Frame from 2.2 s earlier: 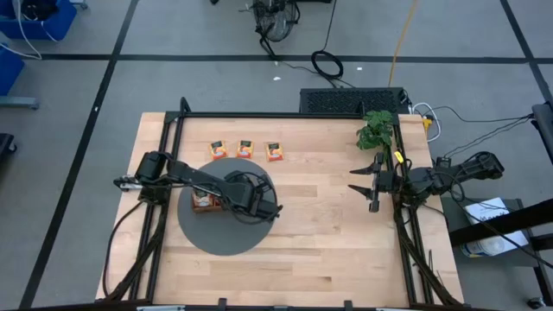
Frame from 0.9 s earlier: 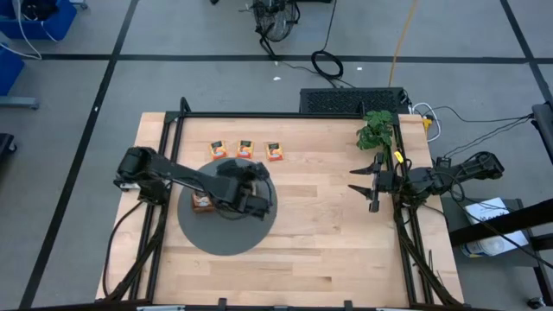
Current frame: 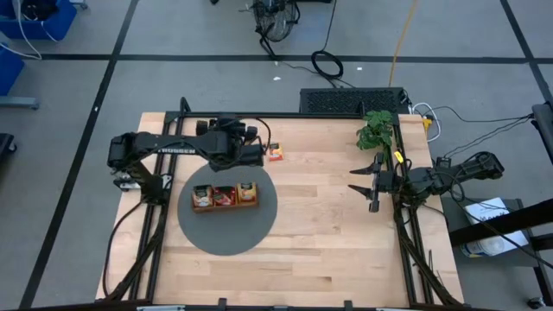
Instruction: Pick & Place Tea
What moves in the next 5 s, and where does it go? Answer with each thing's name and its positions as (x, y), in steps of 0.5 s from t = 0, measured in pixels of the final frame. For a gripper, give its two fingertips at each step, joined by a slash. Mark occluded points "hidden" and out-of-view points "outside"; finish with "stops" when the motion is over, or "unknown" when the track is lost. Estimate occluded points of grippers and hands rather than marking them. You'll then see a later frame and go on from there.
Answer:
robot's left gripper: (221, 112)/(234, 114) (208, 103)/(218, 107) (194, 133)/(202, 138) (201, 135)/(211, 139) (211, 141)/(225, 144) (213, 154)/(227, 155) (217, 153)/(224, 154) (220, 136)/(220, 136) (240, 145)/(240, 145) (254, 176)/(254, 176) (252, 181)/(252, 181)

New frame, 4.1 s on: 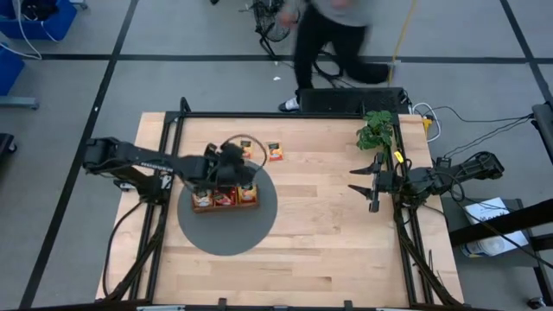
robot's left gripper: (242, 152)/(243, 152) (257, 181)/(257, 181) (252, 183)/(252, 183) (249, 190)/(251, 190) (245, 188)/(255, 195) (242, 177)/(252, 185) (249, 199)/(249, 200) (250, 199)/(251, 199) (252, 197)/(252, 197) (249, 190)/(249, 190) (235, 163)/(237, 165)

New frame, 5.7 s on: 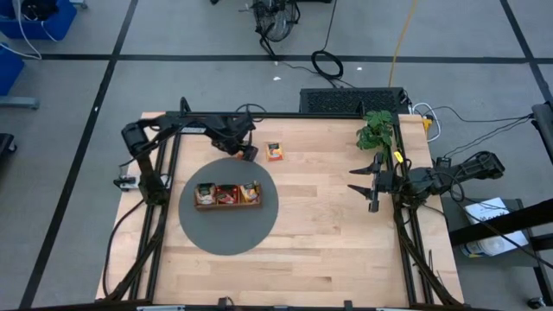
yellow tea bag: (245, 149) (246, 150) (246, 150) (247, 155) (250, 169) (253, 182) (253, 188) (254, 192) (254, 195) (252, 194) hidden
robot's left gripper: (234, 151)/(247, 157) (242, 145)/(254, 151) (243, 151)/(252, 157) (247, 152)/(248, 152) (254, 148)/(254, 148) (253, 175)/(253, 175) (255, 184)/(255, 184) (253, 186)/(253, 187) (252, 188)/(256, 190) (252, 187)/(261, 196) (250, 163)/(261, 174)

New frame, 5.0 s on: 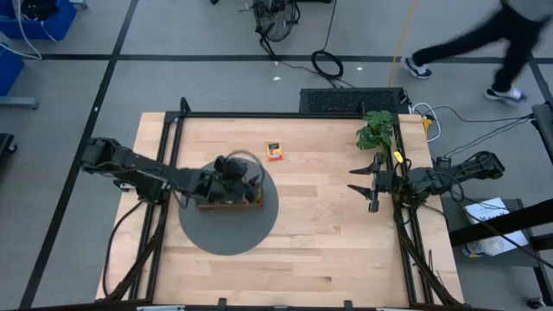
robot's left gripper: (249, 165)/(260, 176) (256, 144)/(266, 151) (271, 148)/(280, 156) (270, 150)/(278, 157) (266, 159)/(269, 162) (261, 151)/(262, 152) (255, 191)/(255, 192) (245, 201)/(245, 202) (245, 197)/(250, 205) (250, 197)/(255, 209) (252, 193)/(254, 208)

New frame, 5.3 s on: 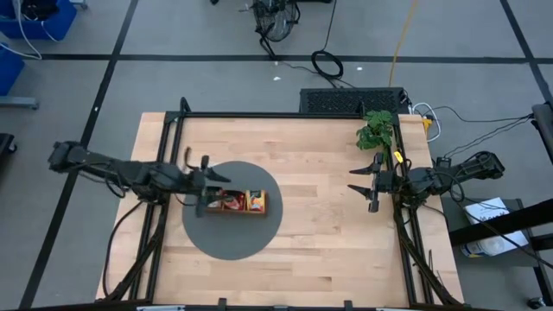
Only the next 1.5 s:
robot's left gripper: (233, 182)/(232, 197) (222, 184)/(218, 198) (220, 174)/(217, 187) (219, 165)/(219, 176)

